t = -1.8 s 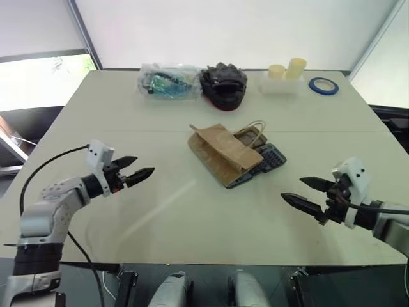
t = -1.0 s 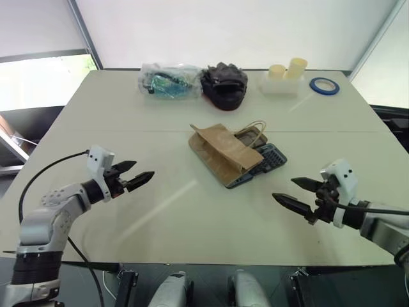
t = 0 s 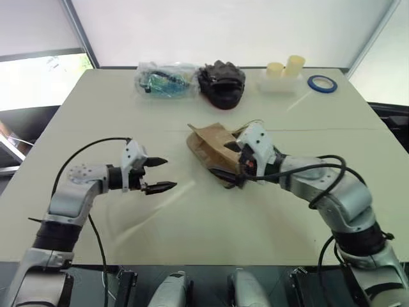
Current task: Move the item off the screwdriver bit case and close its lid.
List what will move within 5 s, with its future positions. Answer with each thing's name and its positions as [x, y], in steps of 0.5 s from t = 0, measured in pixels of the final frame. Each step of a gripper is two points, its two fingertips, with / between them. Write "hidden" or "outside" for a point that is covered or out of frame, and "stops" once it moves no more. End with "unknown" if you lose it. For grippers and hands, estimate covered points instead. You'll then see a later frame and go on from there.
brown paper bag: [226, 153] [261, 121] [297, 88] [311, 124] [318, 131] stops
screwdriver bit case with tinted lid: [242, 156] [242, 156] [242, 156] [242, 156] [242, 156] [242, 156] [242, 156] [240, 158] [234, 174] [229, 191] [225, 196]
left gripper: [168, 161]/[177, 184] [166, 160]/[178, 181] [165, 159]/[178, 179] [170, 156]/[184, 176] [178, 132]/[191, 151] [195, 124]/[205, 145] [205, 135]/[210, 149] [204, 143]/[206, 149] [201, 152]/[203, 157] [199, 161]/[200, 164] [197, 164]/[199, 168]
right gripper: [224, 145]/[208, 169] [263, 122]/[254, 136] [303, 98]/[299, 102] [309, 118]/[307, 124] [281, 143]/[266, 155] [264, 162]/[242, 180] [269, 164]/[246, 182] [274, 161]/[247, 176] [277, 162]/[251, 177] [279, 164]/[254, 181] [276, 162]/[252, 179]

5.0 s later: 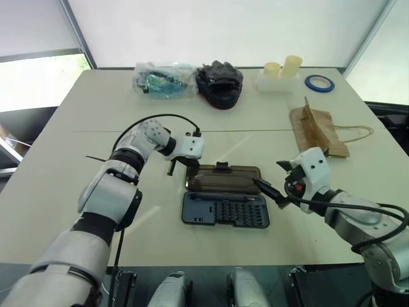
left gripper: [197, 164]/[199, 168] [208, 146]/[212, 164] [201, 179]/[203, 188] [196, 205]/[196, 207] [197, 205]/[197, 208] [198, 212]/[198, 215] [199, 216]/[199, 218] [202, 207]/[202, 209] [197, 205]/[197, 208] [199, 206]/[199, 208] [201, 206]/[201, 209]
right gripper: [276, 162]/[252, 179] [273, 163]/[251, 180] [268, 150]/[248, 167] [263, 143]/[245, 161] [251, 158]/[242, 171] [242, 165]/[241, 170] [249, 161]/[250, 164] [247, 157]/[251, 164] [253, 137]/[247, 155] [246, 151]/[242, 163] [239, 165]/[237, 171]

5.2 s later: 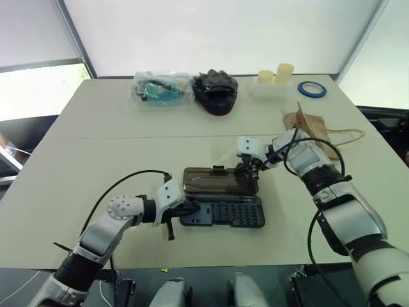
screwdriver bit case with tinted lid: [222, 198] [222, 194] [222, 191] [223, 189] [225, 189] [227, 196] [229, 202] [226, 201] stops
left gripper: [200, 206]/[200, 209] [186, 183]/[186, 185] [172, 160]/[173, 162] [180, 161]/[180, 163] [190, 162]/[190, 164] [174, 148]/[174, 151] [157, 135]/[157, 138] [210, 159]/[210, 162] [226, 180]/[225, 182] [224, 181]/[222, 183] [224, 185]/[222, 188]
right gripper: [236, 168]/[235, 171] [237, 163]/[237, 166] [239, 158]/[239, 161] [240, 150]/[239, 162] [240, 143]/[235, 173] [241, 164]/[236, 185] [242, 185]/[236, 197] [224, 225]/[224, 228] [222, 218]/[221, 221] [216, 220]/[216, 223] [219, 220]/[218, 223]

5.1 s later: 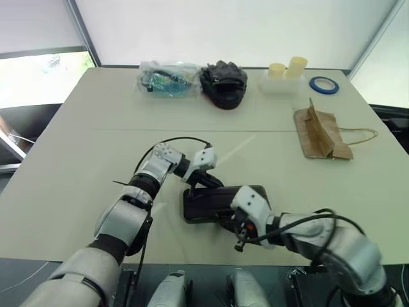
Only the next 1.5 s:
left gripper: [224, 186]/[222, 189] [192, 122]/[192, 124] [169, 148]/[169, 150] [161, 156]/[161, 158]
right gripper: [220, 220]/[219, 223] [263, 163]/[262, 166] [276, 159]/[275, 161] [282, 161]/[281, 163]

